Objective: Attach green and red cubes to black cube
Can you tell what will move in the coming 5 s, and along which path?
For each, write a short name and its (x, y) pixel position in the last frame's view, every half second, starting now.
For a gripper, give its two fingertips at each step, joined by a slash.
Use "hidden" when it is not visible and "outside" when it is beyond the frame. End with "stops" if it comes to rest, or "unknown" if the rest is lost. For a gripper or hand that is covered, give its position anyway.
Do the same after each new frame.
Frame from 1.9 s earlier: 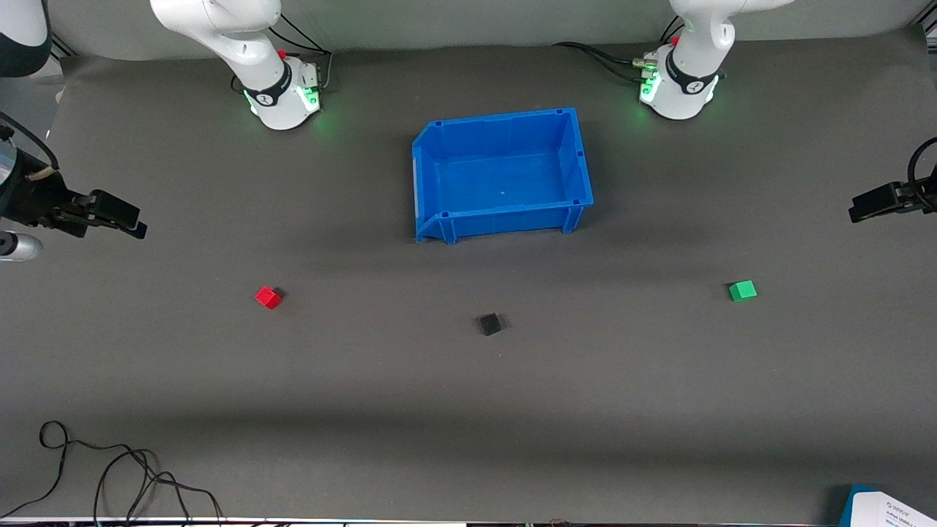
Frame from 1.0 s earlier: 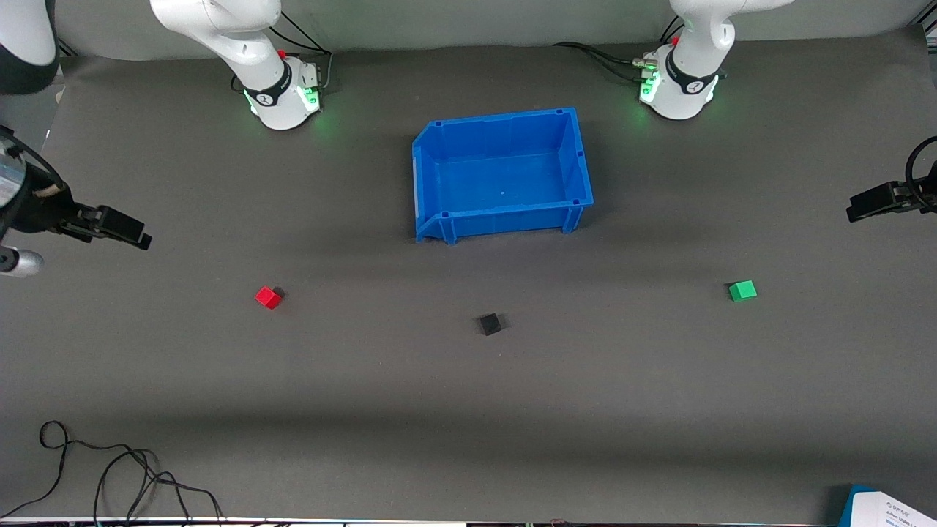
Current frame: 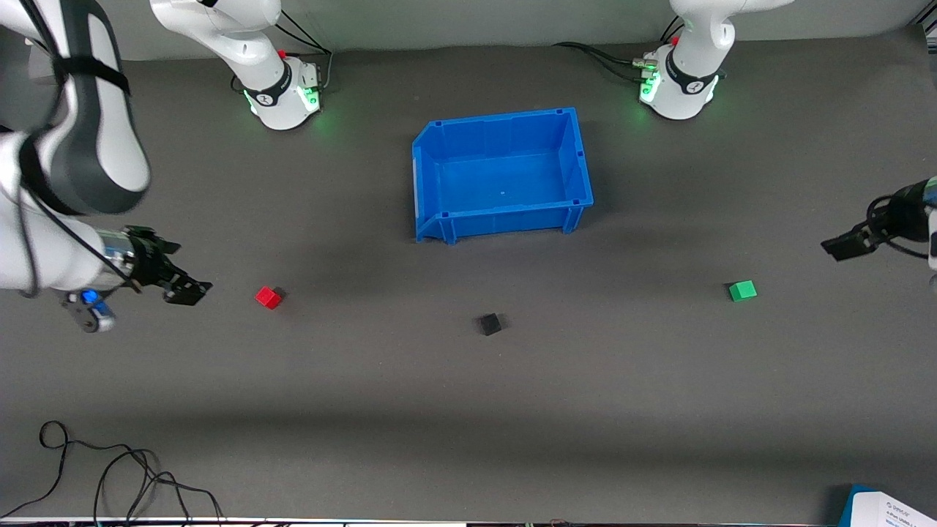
red cube: (268, 297) (268, 297) (268, 297) (268, 297) (268, 297) (260, 296) (264, 315) (321, 337) (375, 340) (405, 341) (438, 343)
green cube: (742, 291) (742, 291) (742, 291) (742, 291) (742, 291) (742, 291) (742, 291) (742, 294) (743, 293) (743, 293) (725, 303)
robot's left gripper: (827, 246)/(874, 216) (825, 278)/(852, 234) (832, 298)/(838, 252) (822, 315)/(814, 270) (803, 314)/(791, 272) (765, 311)/(753, 273) (751, 311)/(739, 277) (742, 307)/(735, 286) (746, 308)/(737, 277) (745, 300)/(740, 284) (737, 311)/(733, 296)
robot's right gripper: (179, 251)/(208, 287) (234, 267)/(247, 305) (243, 272)/(262, 304) (245, 282)/(268, 309) (255, 287)/(274, 309) (256, 294)/(266, 306) (256, 311)/(264, 325) (321, 335)/(327, 351) (376, 332)/(380, 350) (396, 332)/(400, 350) (441, 339)/(443, 356)

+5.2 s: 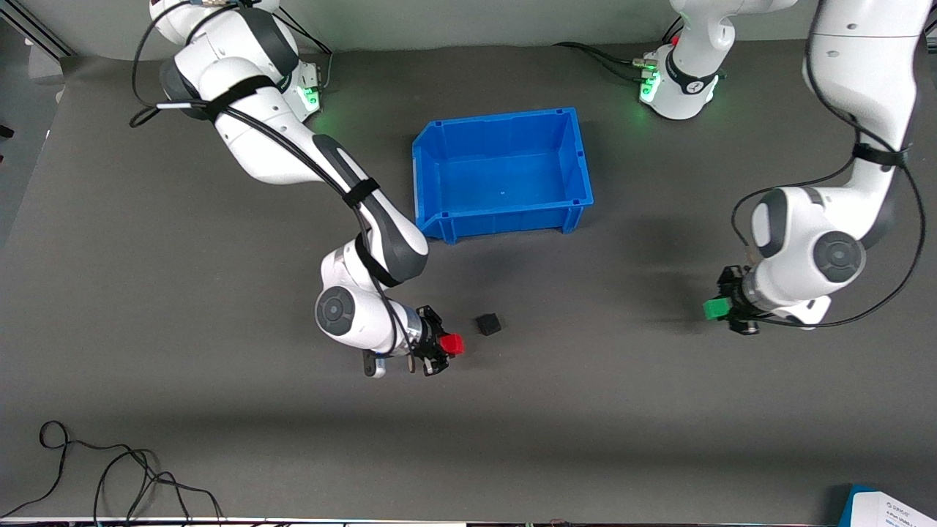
red cube: (451, 344) (467, 332) (466, 334) (467, 332) (472, 331) (473, 336) (473, 339) (474, 340) (480, 337) (489, 333) (493, 331)
green cube: (716, 307) (665, 313) (620, 316) (586, 310) (567, 306) (559, 308) (552, 314) (543, 320) (538, 326) (534, 332) (533, 334)
black cube: (489, 324) (489, 324) (489, 324) (489, 324) (491, 326) (493, 332) (492, 337) (493, 340) (499, 337) (510, 333) (514, 331)
robot's left gripper: (721, 318)/(717, 302) (668, 325)/(664, 309) (627, 327)/(623, 311) (593, 320)/(589, 305) (573, 314)/(570, 299) (565, 317)/(562, 301) (562, 323)/(559, 308) (551, 330)/(548, 314) (544, 336)/(542, 321) (541, 342)/(540, 327) (540, 344)/(539, 329)
robot's right gripper: (449, 339)/(452, 355) (464, 328)/(468, 344) (462, 329)/(466, 345) (464, 328)/(468, 343) (471, 325)/(474, 340) (471, 333)/(474, 348) (472, 333)/(474, 349) (474, 333)/(473, 349) (479, 330)/(478, 346) (491, 326)/(491, 342) (493, 325)/(493, 341)

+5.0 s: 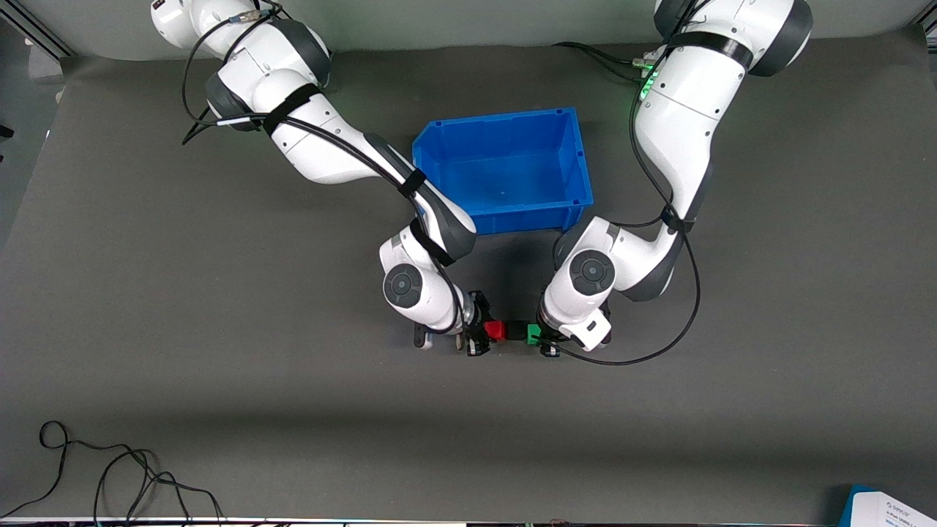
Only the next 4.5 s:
robot's left gripper: (540, 344)/(539, 329) (539, 348)/(538, 327) (540, 356)/(539, 318) (567, 375)/(566, 333) (632, 363)/(641, 317) (763, 319)/(783, 269) (831, 264)/(870, 221) (833, 240)/(889, 213) (806, 233)/(872, 228) (811, 228)/(879, 228)
robot's right gripper: (494, 325)/(494, 341) (493, 324)/(493, 341) (489, 316)/(488, 355) (471, 334)/(473, 374) (411, 342)/(424, 382) (342, 317)/(364, 355) (232, 258)/(271, 280) (122, 240)/(171, 248) (113, 235)/(169, 235) (121, 234)/(175, 232)

